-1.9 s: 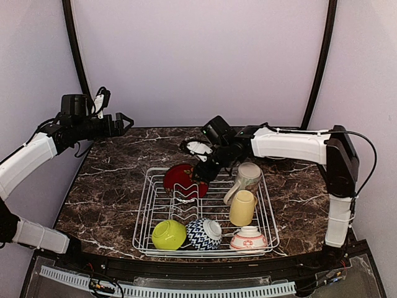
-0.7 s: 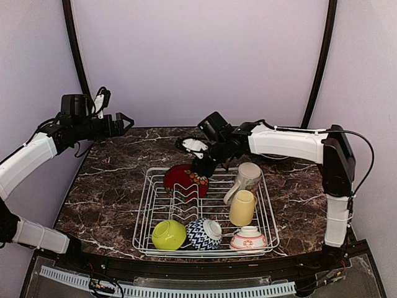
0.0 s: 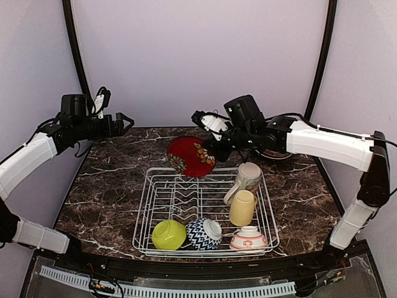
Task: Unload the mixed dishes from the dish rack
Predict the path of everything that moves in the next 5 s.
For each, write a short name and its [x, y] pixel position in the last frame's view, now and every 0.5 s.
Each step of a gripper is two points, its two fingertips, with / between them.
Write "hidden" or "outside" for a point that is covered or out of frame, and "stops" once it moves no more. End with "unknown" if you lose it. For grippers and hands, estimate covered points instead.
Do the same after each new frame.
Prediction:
red floral plate: [192, 156] [219, 129] [268, 126] [283, 137] [281, 139] [279, 140] [275, 140] [275, 140] [275, 140] [275, 140] hidden
robot's right gripper: [204, 145]/[204, 145] [235, 124]/[235, 124] [282, 130]/[282, 131] [296, 142]/[296, 142] [293, 141]/[294, 142] [290, 139]/[295, 146] [292, 134]/[302, 144] [267, 136]/[284, 141] [244, 143]/[261, 138] [224, 177]/[240, 162] [238, 174]/[260, 162]

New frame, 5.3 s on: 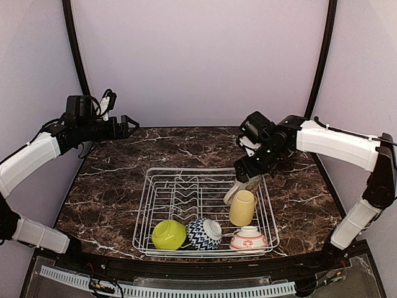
tall cream patterned mug: [246, 182] [244, 182] [244, 183] [237, 180] [226, 179] [226, 173] [218, 163] [216, 156] [216, 150] [218, 144] [214, 138]
robot's left gripper: [121, 128]/[139, 126] [122, 128]/[140, 126] [122, 129]/[140, 127] [122, 130]/[141, 128] [122, 131]/[141, 129] [130, 132]/[145, 126] [165, 153]/[173, 138] [189, 165]/[194, 146] [203, 163]/[204, 150] [205, 137]/[204, 135] [204, 127]/[203, 124]
robot's right gripper: [238, 178]/[260, 169] [234, 177]/[259, 173] [235, 176]/[256, 173] [234, 167]/[254, 164] [224, 163]/[241, 162] [228, 155]/[241, 160] [223, 143]/[231, 152] [221, 137]/[228, 146] [221, 139]/[227, 148] [226, 131]/[227, 142] [226, 122]/[226, 132]

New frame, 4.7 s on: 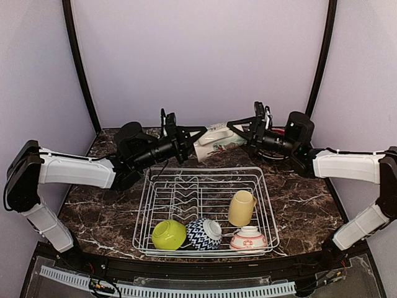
tall cream patterned mug: [218, 141] [212, 137] [182, 140] [133, 122] [99, 138] [96, 148] [99, 158] [100, 155] stops
robot's left gripper: [206, 133]/[206, 130] [198, 126]/[198, 124] [176, 128]/[176, 126] [140, 111]/[142, 109] [109, 132]/[111, 132] [102, 143]/[104, 143] [105, 152]/[107, 152] [104, 151]/[113, 150] [99, 134]/[116, 133] [107, 123]/[125, 122] [115, 124]/[133, 124]
robot's right gripper: [228, 126]/[229, 136] [222, 124]/[223, 134] [220, 131]/[226, 140] [225, 135]/[234, 141] [226, 140]/[237, 144] [224, 138]/[237, 140] [215, 137]/[229, 138] [213, 147]/[229, 145] [215, 168]/[233, 159] [232, 197]/[248, 183] [234, 208]/[248, 192]

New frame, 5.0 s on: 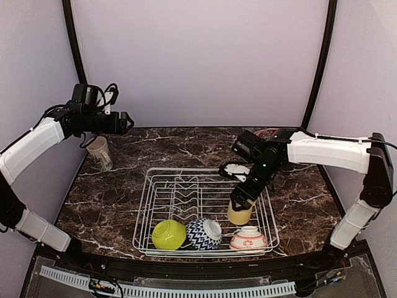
yellow mug: [241, 207] [241, 207] [239, 205] [233, 187] [224, 170] [216, 164] [216, 164] [209, 161] [177, 156] [104, 163] [76, 172]
robot's left gripper: [115, 124]/[133, 124] [116, 126]/[134, 126] [117, 127]/[136, 127] [119, 127]/[139, 127] [158, 138]/[169, 130] [195, 162]/[202, 158] [213, 164]/[216, 162] [217, 158]/[218, 158] [186, 155]/[188, 155] [112, 151]/[114, 150] [81, 161]/[83, 160]
robot's right gripper: [235, 209]/[247, 193] [233, 213]/[245, 197] [231, 209]/[243, 195] [227, 186]/[241, 181] [222, 167]/[232, 169] [215, 155]/[218, 162] [216, 154]/[216, 162] [218, 153]/[217, 161] [225, 150]/[227, 158] [223, 151]/[227, 160] [223, 153]/[228, 162]

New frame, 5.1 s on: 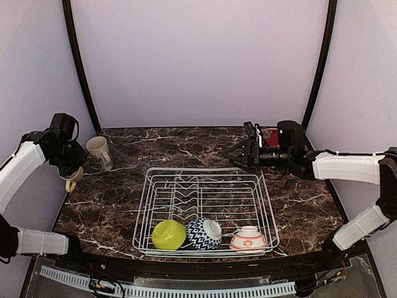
yellow mug: [72, 174] [77, 181] [80, 182] stops
blue and white zigzag bowl: [204, 234] [204, 234] [204, 234] [204, 234] [204, 234] [204, 234] [204, 234] [204, 234] [204, 234] [211, 231] [218, 229]
robot's left gripper: [79, 165]/[81, 163] [86, 172]/[87, 170] [84, 175]/[87, 171] [78, 156]/[87, 143] [121, 115]/[136, 101] [130, 130]/[146, 122] [128, 129]/[145, 121] [128, 127]/[145, 120] [129, 127]/[145, 120] [130, 128]/[146, 120] [132, 130]/[148, 122]
robot's right gripper: [223, 154]/[230, 162] [225, 154]/[233, 161] [226, 155]/[235, 161] [217, 159]/[229, 161] [209, 205]/[225, 194] [196, 229]/[220, 214] [194, 234]/[221, 217] [191, 241]/[218, 223] [191, 241]/[217, 223] [199, 234]/[225, 219] [203, 226]/[229, 211]

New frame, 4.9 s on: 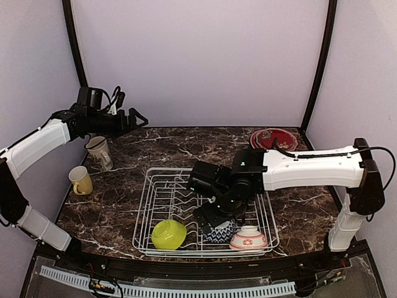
blue and white zigzag bowl: [218, 229] [218, 227] [218, 226] [218, 226] [220, 224] [226, 223] [230, 222] [228, 221] [224, 221] [220, 220] [220, 220]
robot's left gripper: [131, 130]/[147, 122] [133, 131]/[149, 124] [136, 133]/[151, 126] [137, 135]/[153, 128] [138, 138]/[154, 130] [138, 140]/[154, 132] [139, 140]/[155, 133] [141, 141]/[156, 133] stops
robot's right gripper: [202, 226]/[229, 212] [216, 225]/[240, 212] [216, 226]/[237, 211] [210, 222]/[228, 210] [211, 218]/[225, 210] [216, 201]/[227, 197] [215, 196]/[232, 190] [226, 212]/[252, 213] [212, 205]/[235, 209] [226, 211]/[249, 206] [240, 224]/[265, 221]

